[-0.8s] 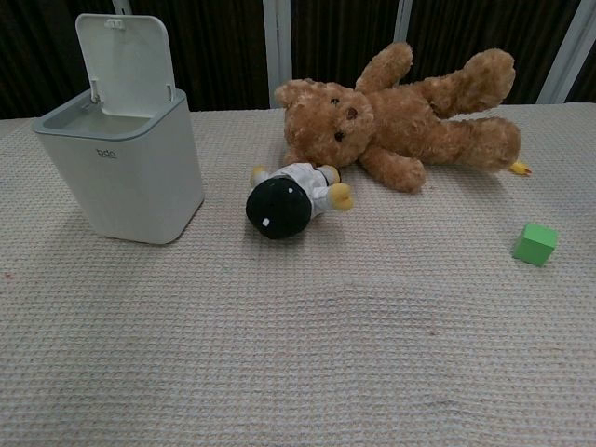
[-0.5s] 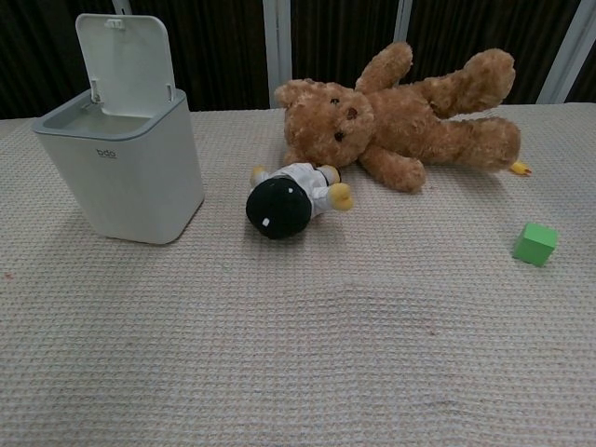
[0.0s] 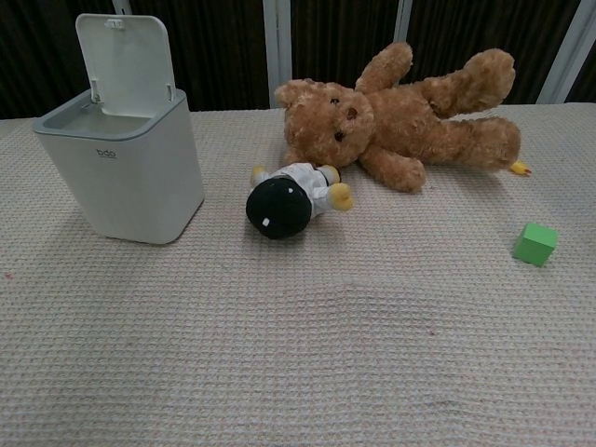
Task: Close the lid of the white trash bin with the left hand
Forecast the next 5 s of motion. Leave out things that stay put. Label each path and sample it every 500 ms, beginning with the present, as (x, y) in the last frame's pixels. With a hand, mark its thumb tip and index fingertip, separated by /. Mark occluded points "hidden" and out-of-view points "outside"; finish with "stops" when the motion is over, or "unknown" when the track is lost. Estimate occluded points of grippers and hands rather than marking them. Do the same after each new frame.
white trash bin lid: (127, 66) (127, 66) (127, 66) (127, 66) (126, 66) (122, 66) (111, 75) (106, 94) (108, 105) (109, 109) (108, 113)
left robot hand: outside outside outside outside (101, 3)/(84, 16) (97, 9)/(81, 26) (80, 31)/(46, 48) (77, 78)/(22, 84) (88, 103)/(31, 105) (96, 112)/(39, 117) (95, 119)/(36, 126)

